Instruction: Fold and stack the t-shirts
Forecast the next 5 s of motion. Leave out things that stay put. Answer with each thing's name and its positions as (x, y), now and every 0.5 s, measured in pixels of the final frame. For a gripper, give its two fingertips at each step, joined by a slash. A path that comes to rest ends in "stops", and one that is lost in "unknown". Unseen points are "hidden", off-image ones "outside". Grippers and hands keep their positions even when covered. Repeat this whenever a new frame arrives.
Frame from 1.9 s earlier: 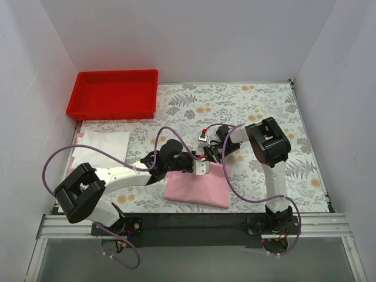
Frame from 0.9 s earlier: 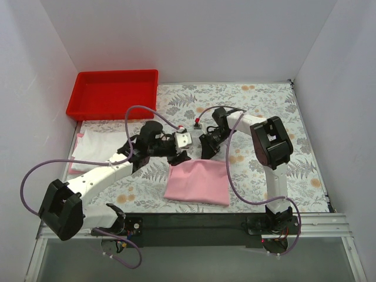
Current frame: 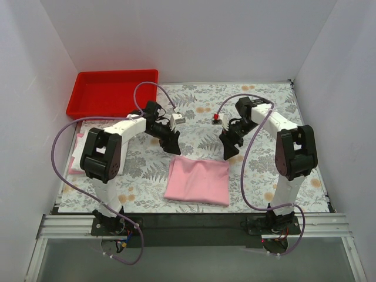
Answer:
folded pink t-shirt: (197, 181) (197, 181) (197, 181) (197, 181) (197, 181) (197, 179) (196, 175) (199, 168) (202, 155) stops
robot's left gripper: (179, 153)/(184, 153) (177, 161)/(182, 160) (178, 159)/(182, 159) (179, 159)/(183, 159) (180, 161)/(180, 161) (175, 159)/(175, 159) (173, 157)/(173, 157) (175, 152)/(175, 152) (175, 138)/(178, 137) (188, 150)/(195, 143) (193, 172)/(199, 161)
robot's right gripper: (224, 159)/(226, 149) (224, 164)/(225, 155) (223, 167)/(224, 160) (223, 165)/(224, 161) (224, 163)/(224, 163) (225, 162)/(225, 162) (225, 159)/(225, 159) (226, 151)/(226, 151) (225, 133)/(229, 126) (213, 143)/(219, 136) (208, 168)/(213, 169)

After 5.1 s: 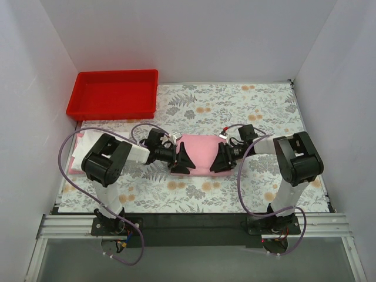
robot's left gripper: (192, 173)/(197, 161) (186, 171)/(190, 162) (187, 136)/(190, 130) (181, 136)/(183, 129) (144, 119)/(147, 108) (142, 135)/(146, 123) (142, 139)/(146, 127) (144, 143)/(148, 130) (166, 151)/(171, 134) (176, 158)/(179, 143) (183, 155)/(184, 144)
robot's right gripper: (210, 170)/(215, 171) (217, 169)/(221, 169) (213, 136)/(216, 135) (219, 134)/(223, 134) (187, 149)/(190, 141) (178, 178)/(180, 171) (175, 178)/(176, 171) (176, 171)/(176, 171) (175, 164)/(175, 164) (174, 165)/(174, 165) (172, 166)/(172, 166)

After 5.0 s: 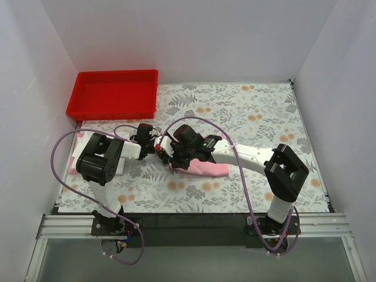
folded pink t-shirt: (199, 156) (192, 161) (164, 151) (137, 144) (115, 138) (108, 141) (103, 146) (99, 150) (98, 151) (96, 151) (95, 152)
robot's left gripper: (183, 155)/(184, 144) (181, 153)/(181, 153) (161, 141)/(161, 141) (138, 133)/(138, 133) (117, 128)/(117, 128) (104, 131)/(105, 131) (97, 137)/(98, 137) (89, 144)/(90, 144) (88, 148)/(89, 148) (78, 148)/(87, 142) (84, 116)/(100, 111)
robot's right gripper: (172, 166)/(172, 166) (167, 166)/(168, 160) (180, 156)/(185, 137) (187, 160)/(192, 142) (188, 161)/(193, 143) (188, 162)/(193, 143) (188, 163)/(193, 145) (189, 165)/(194, 147) (189, 166)/(194, 149) (189, 166)/(194, 149) (202, 151)/(210, 135)

